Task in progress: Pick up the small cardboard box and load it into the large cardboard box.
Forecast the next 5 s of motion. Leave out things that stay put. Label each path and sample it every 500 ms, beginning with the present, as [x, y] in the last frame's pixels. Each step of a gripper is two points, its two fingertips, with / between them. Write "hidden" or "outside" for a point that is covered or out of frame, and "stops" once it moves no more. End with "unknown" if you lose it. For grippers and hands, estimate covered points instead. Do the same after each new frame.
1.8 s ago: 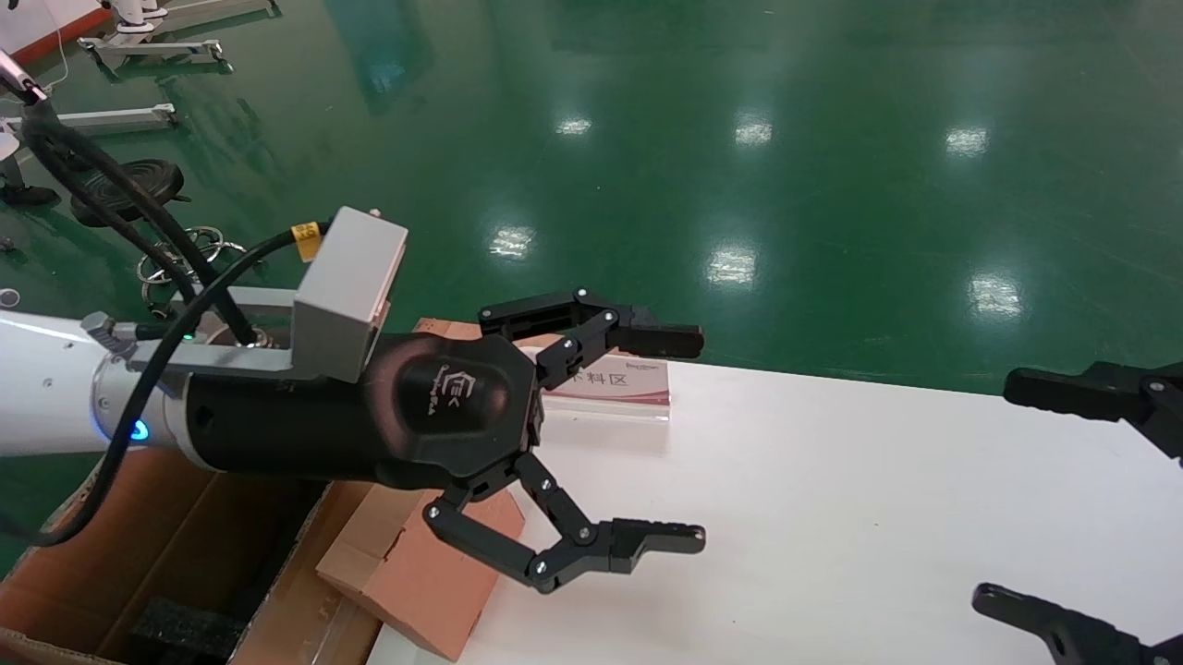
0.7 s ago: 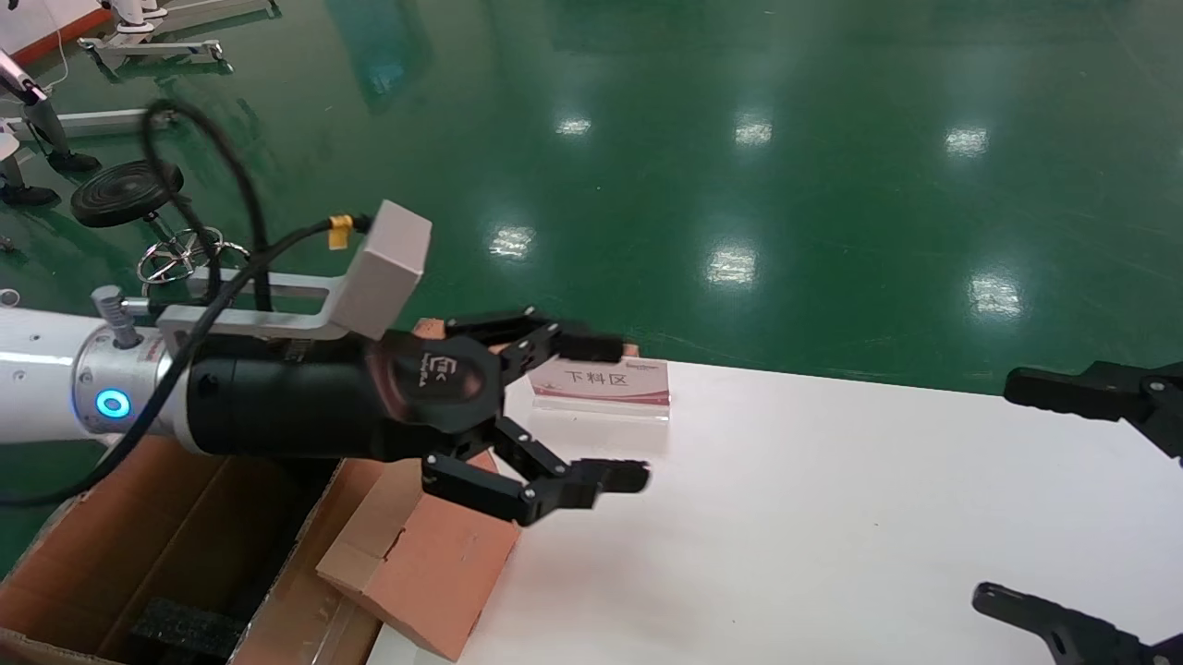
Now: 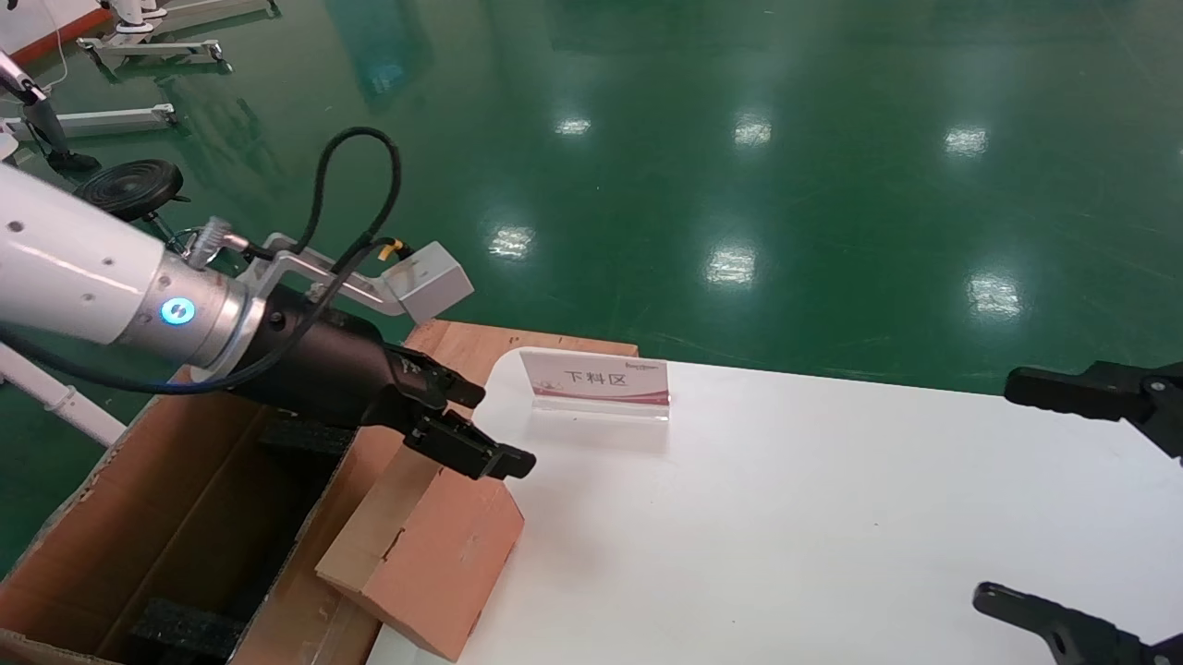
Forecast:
small cardboard box: [422, 534] [422, 534] [422, 534] [422, 534] [422, 534] [422, 534] [422, 534] [422, 534] [427, 493] [417, 410] [323, 237]
robot's left gripper: [539, 467]/[507, 402] [500, 463]/[464, 401] [477, 485]/[438, 424] [464, 511]/[425, 451] [454, 532]/[415, 473] [448, 548]/[410, 488] [447, 548]/[410, 489] [447, 543]/[416, 494] [445, 528]/[428, 503] [447, 387]/[437, 376] [367, 232]/[359, 224]

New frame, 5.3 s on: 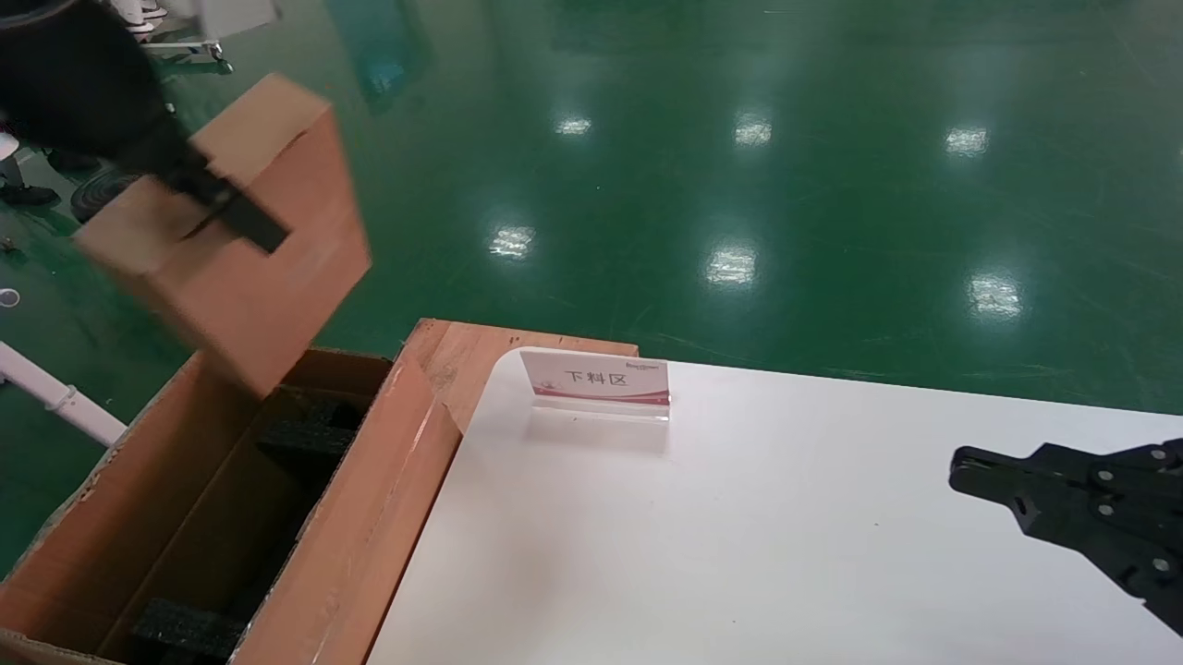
small cardboard box: [229, 233] [136, 364] [124, 445] [116, 478] [152, 441] [153, 465] [154, 488] [155, 512] [140, 506] [135, 482] [140, 468]
robot's left gripper: [280, 246]/[271, 238] [182, 352]/[172, 345] [161, 423]/[152, 417] [160, 450]/[152, 445] [194, 434]/[187, 430] [223, 451]/[216, 447] [222, 472]/[215, 469] [190, 495]/[184, 491] [169, 489]/[162, 485] [164, 460]/[158, 456] [169, 453]/[162, 449]

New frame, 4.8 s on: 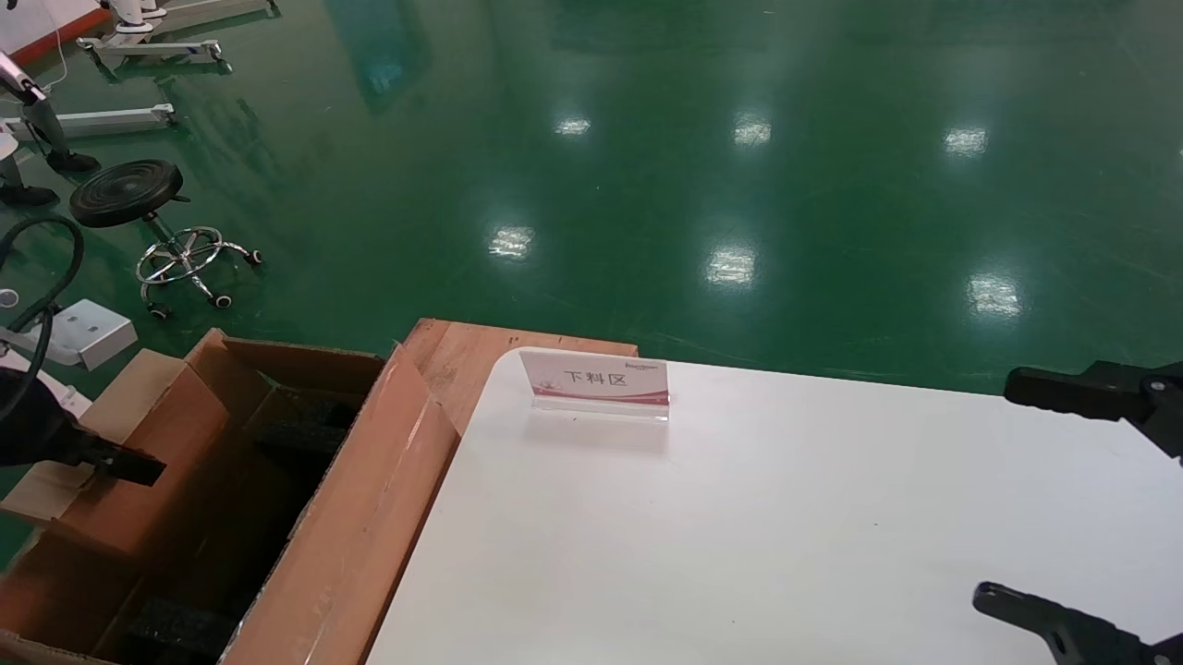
small cardboard box: [137, 467] [146, 469] [152, 478] [157, 488] [168, 493] [259, 543] stops
robot's left gripper: [166, 452]/[160, 448] [172, 459]/[166, 455] [174, 470]/[168, 466] [175, 472]/[165, 466] [182, 477]/[154, 459] [204, 465]/[158, 430] [303, 342]/[261, 287] [385, 287]/[348, 224] [495, 342]/[469, 275] [611, 416]/[593, 333] [702, 489]/[693, 371]

